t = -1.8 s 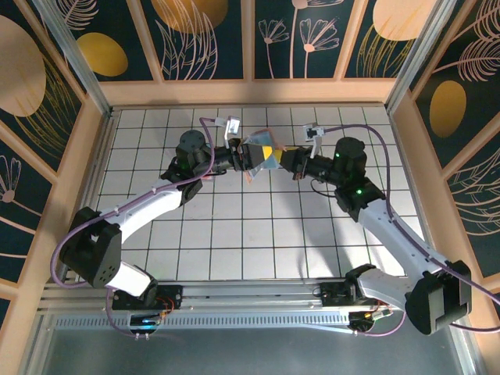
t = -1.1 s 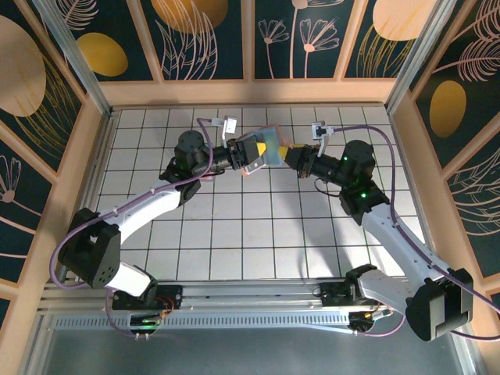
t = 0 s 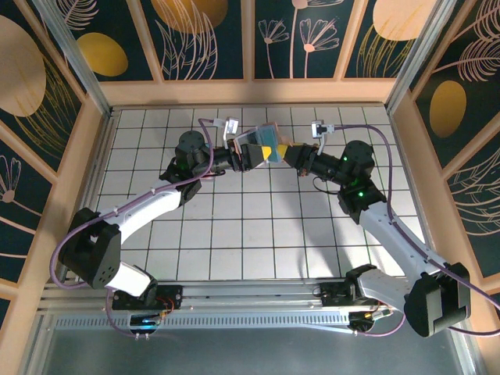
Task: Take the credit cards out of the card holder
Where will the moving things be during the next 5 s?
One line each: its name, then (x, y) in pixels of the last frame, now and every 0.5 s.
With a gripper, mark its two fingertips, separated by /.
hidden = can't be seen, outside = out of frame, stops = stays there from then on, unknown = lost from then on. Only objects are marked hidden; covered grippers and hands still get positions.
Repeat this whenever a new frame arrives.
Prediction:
pink card holder: (261, 146) (262, 146) (262, 146) (262, 146) (269, 154) (270, 172) (269, 189) (267, 198) (265, 200) stops
teal credit card: (262, 145) (259, 147) (259, 147) (259, 147) (260, 155) (261, 174) (260, 190) (258, 199) stops
robot's left gripper: (261, 144)/(270, 148) (264, 145)/(270, 147) (265, 144)/(272, 147) (265, 145)/(271, 147) (265, 153)/(266, 154) (261, 167)/(263, 167) (266, 188)/(267, 188) (263, 197)/(267, 197) (254, 193)/(265, 193) (230, 180)/(246, 179) (237, 194)/(248, 195)
robot's right gripper: (279, 147)/(279, 147) (280, 147)/(280, 147) (280, 147)/(280, 147) (280, 146)/(280, 146) (290, 147)/(295, 148) (304, 156)/(312, 159) (306, 160)/(315, 163) (291, 166)/(298, 167) (285, 175)/(293, 177) (274, 185)/(282, 187) (263, 195)/(269, 196)

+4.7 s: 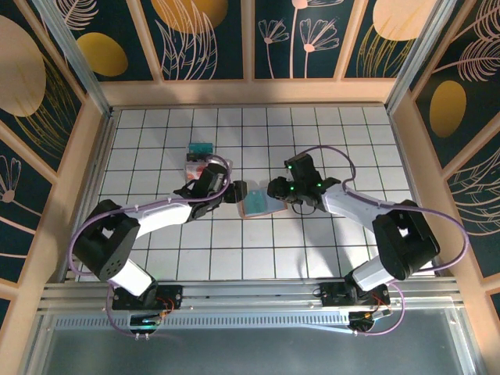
robot's left gripper: (230, 185)/(244, 185) (237, 197)/(247, 198) (240, 198)/(248, 198) (241, 192)/(247, 192) stops
robot's right gripper: (269, 190)/(276, 191) (261, 197)/(267, 198) (259, 200)/(265, 202) (259, 191)/(263, 192) (260, 191)/(264, 193) (259, 192)/(262, 194) (256, 190)/(258, 191) (258, 190)/(260, 191) (260, 189)/(261, 190) (261, 188)/(263, 189) (264, 188)/(266, 189)

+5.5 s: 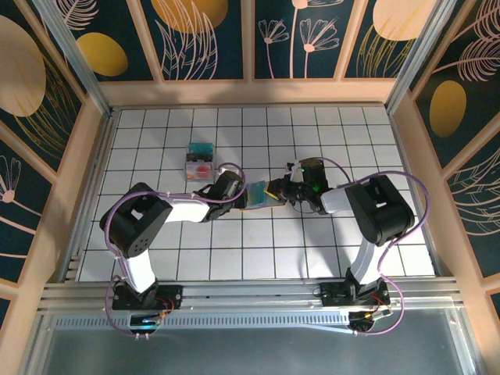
teal credit card: (255, 193) (256, 193) (257, 193) (258, 193) (260, 192) (261, 192) (261, 193) (265, 192) (272, 187) (277, 176) (270, 170)
robot's left gripper: (241, 193)/(245, 193) (241, 193)/(245, 193) (238, 192)/(246, 192) (250, 193)/(255, 193) (253, 193)/(256, 193) (253, 193)/(256, 193) (254, 193)/(256, 193) (254, 193)/(255, 193) (253, 194)/(255, 194) (247, 186)/(257, 186) (246, 158)/(258, 158)
robot's right gripper: (265, 189)/(265, 189) (266, 189)/(266, 189) (266, 190)/(266, 190) (266, 190)/(267, 190) (266, 187)/(268, 189) (266, 188)/(267, 189) (265, 191)/(265, 191) (269, 189)/(269, 190) (278, 184)/(278, 184) (283, 175)/(283, 176) (273, 164)/(273, 164)

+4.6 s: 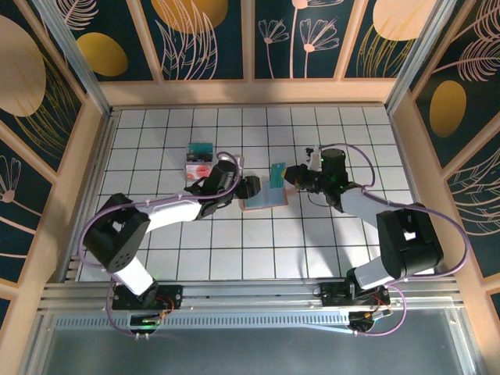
teal credit card: (277, 175) (269, 168) (260, 161) (245, 157) (227, 153) (209, 150) (202, 147) stops
robot's left gripper: (246, 182)/(259, 181) (246, 157)/(258, 157) (250, 158)/(257, 159) (254, 157)/(254, 157) (240, 143)/(240, 143) (211, 135)/(211, 135) (202, 137)/(202, 137) (201, 143)/(201, 143) (201, 142)/(201, 142) (201, 144)/(201, 144) (200, 139)/(203, 148)
robot's right gripper: (283, 173)/(283, 173) (271, 164)/(271, 164) (263, 158)/(263, 158) (262, 158)/(263, 158) (268, 156)/(277, 156) (280, 157)/(293, 158) (288, 156)/(302, 158) stops

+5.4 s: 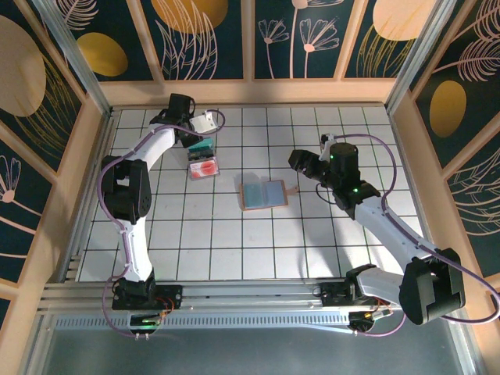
robot's left gripper: (194, 125)/(198, 134) (183, 105)/(196, 120) (164, 119)/(193, 123) (166, 160)/(192, 154) (167, 161)/(192, 154) (175, 163)/(200, 156) (179, 165)/(205, 159) (179, 166)/(205, 160) (187, 171)/(213, 167) (180, 174)/(205, 165) (179, 175)/(204, 166)
robot's right gripper: (291, 154)/(305, 158) (284, 160)/(298, 163) (257, 185)/(271, 184) (247, 194)/(263, 190) (249, 197)/(263, 194) (250, 204)/(258, 201) (256, 201)/(268, 197) (269, 193)/(279, 191) (273, 195)/(279, 194) (248, 198)/(254, 196) (244, 205)/(256, 202)

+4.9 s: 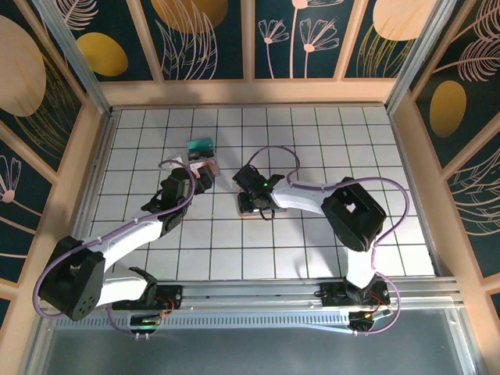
pink card holder: (262, 201) (262, 201) (266, 200) (273, 198) stops
robot's left gripper: (179, 175)/(204, 166) (179, 175)/(204, 166) (179, 173)/(204, 164) (179, 172)/(205, 163) (179, 170)/(205, 162) (188, 169)/(215, 164) (227, 179)/(253, 185) (232, 185)/(257, 192) (229, 188)/(254, 195) (227, 188)/(252, 195) (225, 190)/(250, 196)
robot's right gripper: (244, 205)/(256, 202) (246, 205)/(253, 203) (252, 202)/(258, 201) (260, 197)/(269, 195) (273, 193)/(283, 192) (291, 195)/(297, 195) (294, 189)/(301, 190) (281, 183)/(286, 183) (271, 191)/(275, 192) (268, 194)/(273, 195) (267, 195)/(273, 196)

